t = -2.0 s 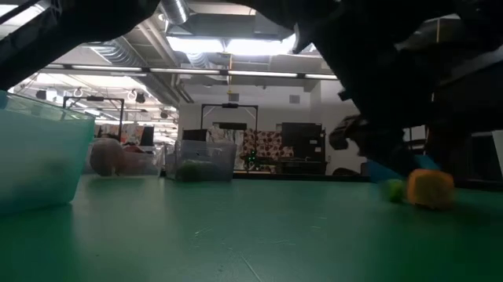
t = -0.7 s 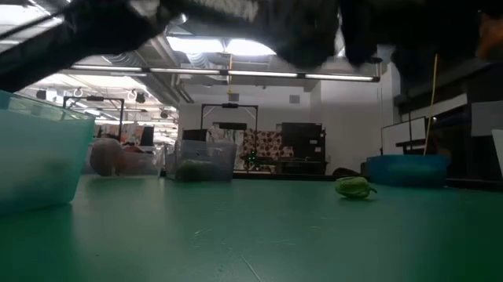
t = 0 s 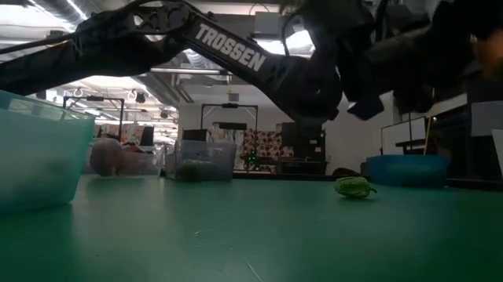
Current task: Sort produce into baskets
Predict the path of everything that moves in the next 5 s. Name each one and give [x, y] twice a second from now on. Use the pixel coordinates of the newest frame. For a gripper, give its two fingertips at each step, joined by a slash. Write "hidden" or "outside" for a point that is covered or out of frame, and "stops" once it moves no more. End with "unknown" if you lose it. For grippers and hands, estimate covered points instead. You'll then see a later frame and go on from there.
orange bell pepper: [495, 51] [472, 20] [461, 8] [458, 8] [454, 10] [450, 11] [462, 4] [478, 13] hidden hidden hidden
robot's left gripper: [499, 26]/outside outside outside outside outside outside outside outside [464, 14]/outside outside outside
robot's right gripper: [471, 27]/[461, 52] outside/[438, 1] outside outside/[396, 4] outside outside outside outside outside outside outside/[501, 57]

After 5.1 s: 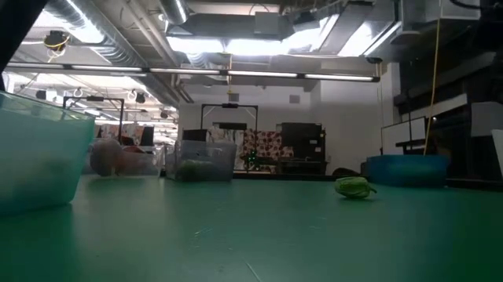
robot's left gripper: outside [351, 3]/outside [340, 11]/outside [331, 18]/[347, 4] [329, 19]/[345, 5] [328, 20]/[346, 5] [353, 83]/[382, 77] [343, 146]/[367, 155] [339, 173]/[360, 181] [343, 191]/[360, 199] [344, 197]/[358, 204]

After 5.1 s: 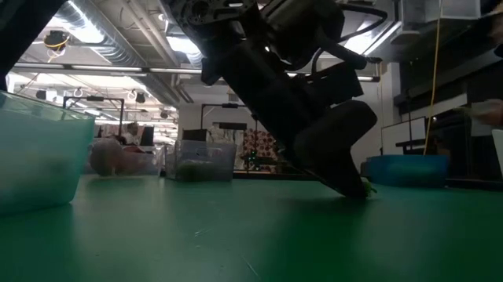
small green vegetable: [355, 187] [382, 149] hidden hidden hidden hidden hidden hidden hidden hidden hidden
robot's left gripper: [345, 198]/[357, 204] [358, 189]/[363, 191] [429, 60]/[438, 55] outside outside outside [455, 1]/outside [411, 67]/[436, 64] [392, 82]/[418, 81] [403, 69]/[435, 60] outside
robot's right gripper: outside outside outside/[463, 0] outside/[456, 2] outside outside outside [493, 19]/[493, 19] outside outside outside

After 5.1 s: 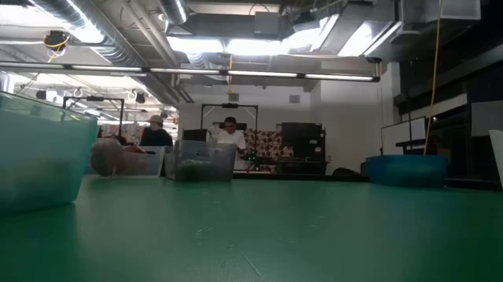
robot's left gripper: outside outside outside outside outside outside [112, 9]/outside [114, 32]/[90, 1] [109, 28]/outside outside outside
robot's right gripper: outside outside outside outside outside outside outside outside outside outside [476, 46]/[440, 59]

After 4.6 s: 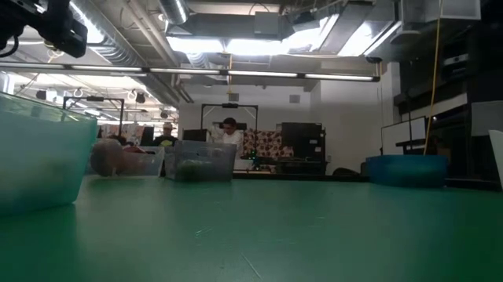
robot's left gripper: outside outside [76, 10]/outside [76, 13]/outside [75, 32]/[14, 2] stops
robot's right gripper: outside/[497, 34] [479, 49]/[442, 62] [476, 73]/[439, 85] [441, 84]/[415, 94] stops

